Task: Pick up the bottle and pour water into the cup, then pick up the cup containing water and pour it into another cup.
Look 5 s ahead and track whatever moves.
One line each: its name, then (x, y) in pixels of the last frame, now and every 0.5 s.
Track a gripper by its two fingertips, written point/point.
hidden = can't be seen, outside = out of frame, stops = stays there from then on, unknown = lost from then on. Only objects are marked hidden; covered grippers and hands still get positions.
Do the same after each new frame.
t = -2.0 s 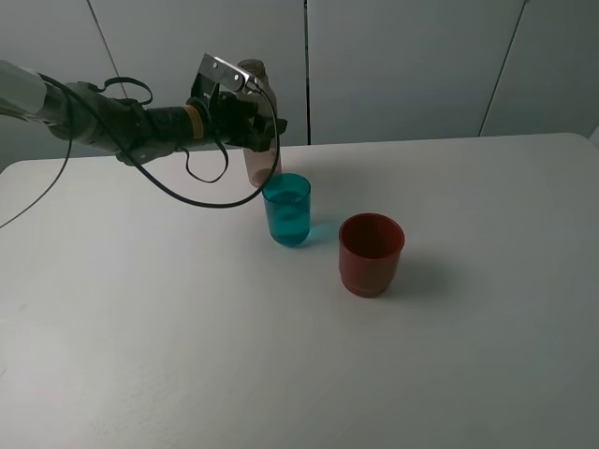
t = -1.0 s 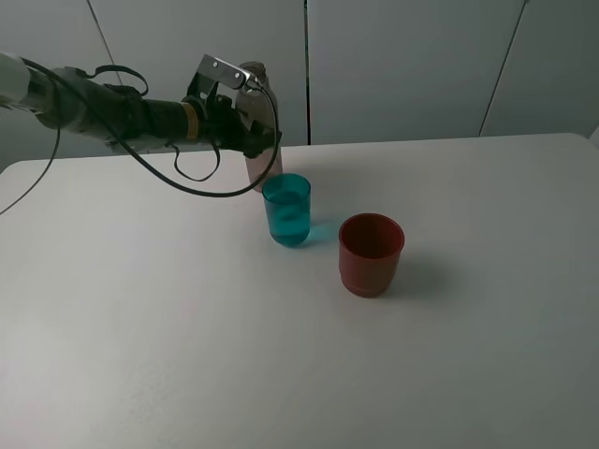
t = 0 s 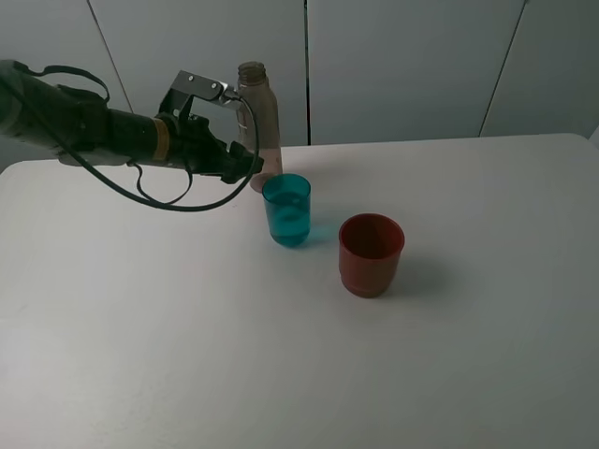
black two-finger gripper: (263, 163)/(233, 145) (230, 176)/(193, 157) (225, 216)/(190, 184) (216, 232)/(192, 199) (228, 246)/(209, 208) (245, 233)/(230, 198) (256, 228)/(246, 192) (264, 229)/(256, 192) (269, 229)/(262, 192) (272, 232)/(266, 194) (279, 232)/(272, 194)

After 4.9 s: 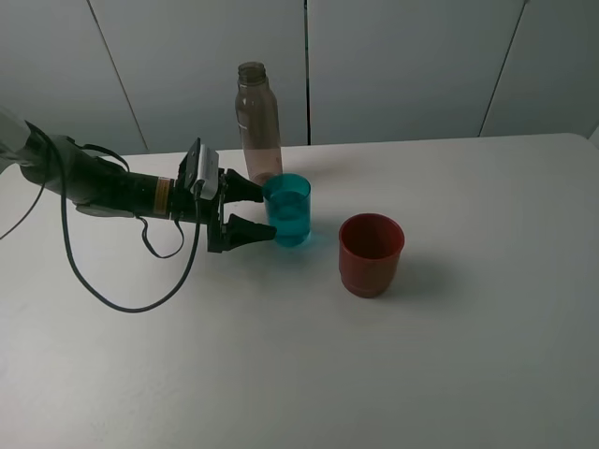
teal translucent cup: (287, 210) (288, 210) (290, 211) (290, 211) (290, 211) (290, 211) (294, 210) (297, 207) (297, 207) (298, 204) (304, 188)
black two-finger gripper: (277, 231)/(271, 194) (283, 234)/(277, 194) (291, 233)/(282, 191) (297, 233)/(287, 190) (304, 231)/(294, 190) (315, 239)/(305, 198) (321, 229)/(306, 194) (320, 224)/(308, 194) (320, 224)/(308, 194) (321, 221)/(310, 191) (328, 205)/(315, 174)

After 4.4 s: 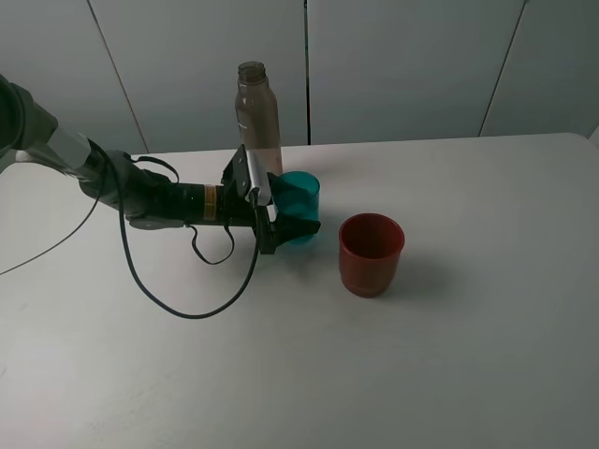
teal translucent cup: (297, 208) (303, 191) (308, 174) (318, 159) (329, 150) (340, 155) (350, 153) (358, 155) (365, 162) (366, 169) (367, 176)
black two-finger gripper: (320, 224)/(309, 195) (327, 209)/(314, 177) (333, 193)/(320, 160) (342, 180)/(328, 146) (350, 176)/(339, 138) (355, 187)/(350, 140) (362, 187)/(359, 136) (366, 191)/(367, 138) (369, 196)/(375, 143) (366, 199)/(379, 147) (363, 205)/(382, 152)

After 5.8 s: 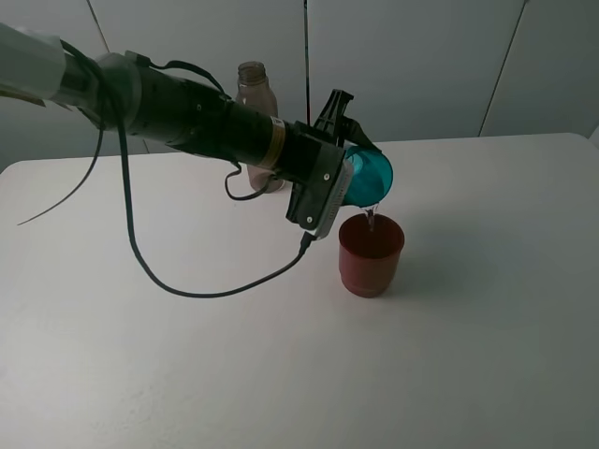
teal translucent cup: (365, 174) (366, 171) (367, 167) (371, 166) (370, 166) (373, 165) (374, 164) (375, 163) (375, 160) (383, 162) (391, 144)
black two-finger gripper: (358, 200)/(382, 151) (358, 196)/(384, 149) (358, 190)/(386, 143) (360, 185)/(392, 140) (360, 184)/(394, 141) (364, 181)/(399, 142) (369, 178)/(404, 143) (373, 176)/(409, 143) (374, 175)/(412, 145) (384, 177)/(417, 137) (398, 177)/(410, 123)

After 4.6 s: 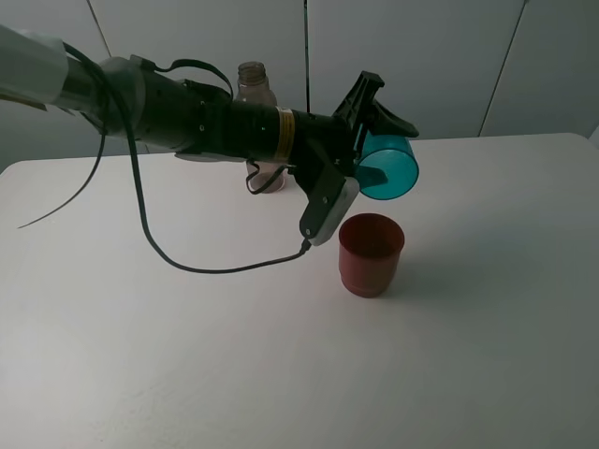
teal translucent cup: (386, 163) (392, 139) (356, 142) (322, 150) (305, 175) (297, 194) (293, 199) (293, 201) (294, 203) stops
black two-finger gripper: (387, 179)/(418, 134) (400, 176)/(408, 120) (374, 168)/(364, 127) (348, 167)/(326, 138) (329, 192)/(313, 161) (322, 211)/(308, 180) (318, 216)/(304, 185) (317, 217)/(304, 187) (317, 221)/(305, 189) (317, 226)/(304, 191) (313, 223)/(299, 185)

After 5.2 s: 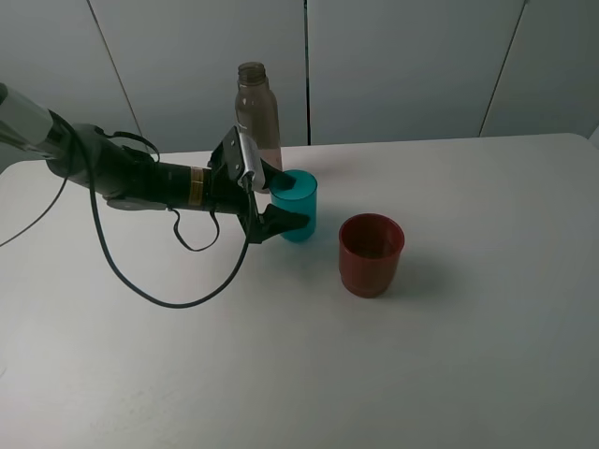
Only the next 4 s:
black two-finger gripper: (310, 219)/(296, 181) (301, 214)/(286, 173) (281, 189)/(258, 150) (215, 145)/(181, 113) (130, 132)/(101, 95) outside outside outside outside

